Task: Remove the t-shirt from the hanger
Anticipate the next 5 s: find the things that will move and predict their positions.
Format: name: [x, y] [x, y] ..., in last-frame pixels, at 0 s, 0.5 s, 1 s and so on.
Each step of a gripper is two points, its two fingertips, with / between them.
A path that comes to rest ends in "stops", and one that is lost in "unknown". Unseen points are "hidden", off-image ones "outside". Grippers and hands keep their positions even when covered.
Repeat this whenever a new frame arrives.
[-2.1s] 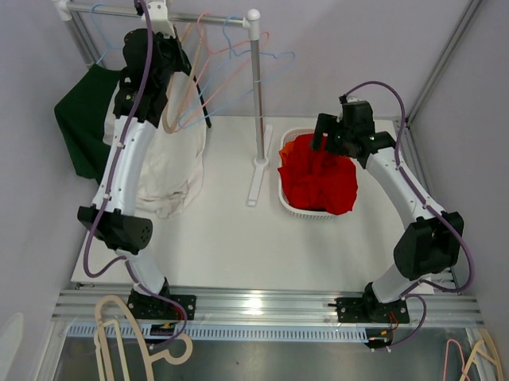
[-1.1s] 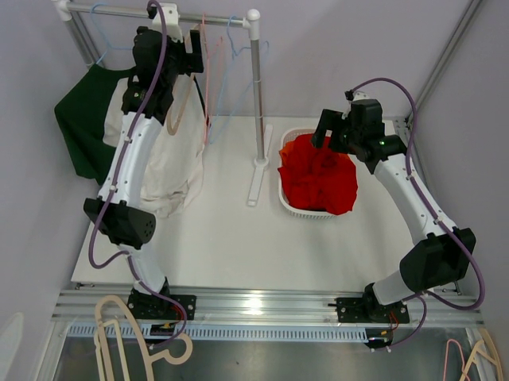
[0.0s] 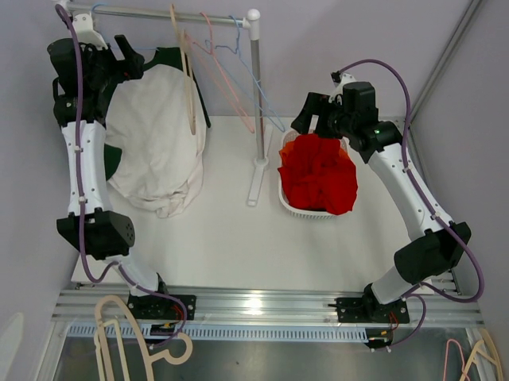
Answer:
green and white t-shirt: [140, 133] [140, 133] [140, 133] [140, 133] [142, 132] [144, 130] [144, 127] [147, 131] [151, 155] [165, 186] [167, 200]
light blue wire hanger: [123, 67] [123, 67] [123, 67] [123, 67] [118, 67] [113, 67] [111, 63] [111, 64] [113, 84] [119, 116] [124, 128]
robot's left gripper: [113, 61]/[142, 58] [110, 57]/[140, 56] [82, 38]/[116, 34] [94, 45]/[123, 41] [107, 44]/[115, 43] [113, 44]/[113, 44] [116, 39]/[116, 39] [104, 29]/[104, 29] [103, 61]/[103, 61] [100, 90]/[100, 90] [102, 102]/[102, 102]
robot's right gripper: [293, 125]/[316, 128] [291, 123]/[314, 126] [289, 125]/[312, 128] [288, 111]/[311, 115] [287, 111]/[309, 115] [286, 112]/[308, 116] [285, 117]/[307, 120] [285, 122]/[306, 125] [245, 165]/[261, 149] [206, 222]/[210, 191] [168, 244]/[170, 209]

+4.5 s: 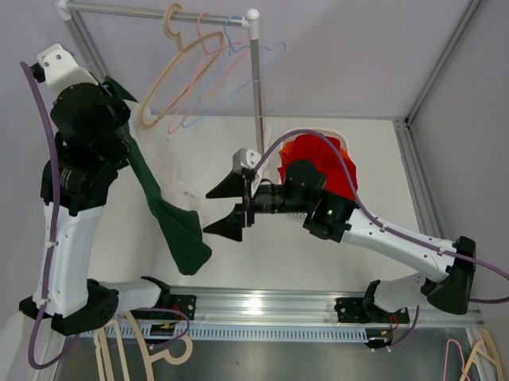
green and white t-shirt: [165, 189] [167, 201] [169, 211] [174, 213] [187, 215] [190, 213] [197, 209] [233, 207] [293, 179] [328, 141] [334, 130]
light blue wire hanger: [119, 117] [125, 129] [130, 139] [138, 140] [149, 138] [145, 137] [130, 176] [128, 180] [132, 153] [130, 136] [128, 127]
robot's left gripper: [99, 93]/[99, 93] [104, 103]/[104, 103] [106, 108]/[106, 108] [116, 103]/[116, 103] [132, 109]/[132, 109] [131, 106]/[131, 106] [108, 148]/[108, 148] [125, 145]/[125, 145] [123, 110]/[123, 110] [112, 101]/[112, 101] [115, 92]/[115, 92]
robot's right gripper: [203, 227]/[206, 195] [166, 243]/[169, 208] [162, 210]/[167, 200] [172, 213]/[172, 213] [210, 231]/[210, 230] [211, 246]/[211, 246] [204, 195]/[204, 195] [257, 198]/[257, 198] [302, 88]/[302, 88] outside outside

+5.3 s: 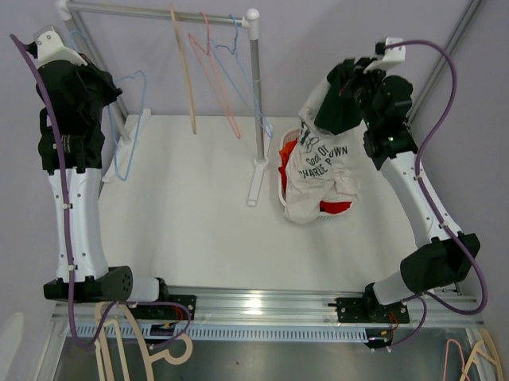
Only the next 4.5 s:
green and white t-shirt: [324, 152] [314, 171] [312, 168] stops
light blue wire hanger: [125, 113] [125, 99] [128, 91] [137, 77] [146, 73] [155, 70] [161, 68] stops
robot's left gripper: [108, 75]/[108, 75] [109, 61]/[109, 61] [117, 56]/[117, 56] [129, 41]/[129, 41] [140, 36]/[140, 36] [153, 37]/[154, 37] [132, 41]/[156, 37] [95, 60]/[133, 49] [128, 168]/[159, 165] unknown
robot's right gripper: [342, 63]/[342, 63] [314, 159]/[315, 159] [307, 168]/[307, 168] [319, 165]/[332, 167] [335, 136]/[359, 142] [336, 141]/[360, 146] [334, 146]/[357, 151] [330, 143]/[360, 147] [340, 158]/[370, 161] unknown

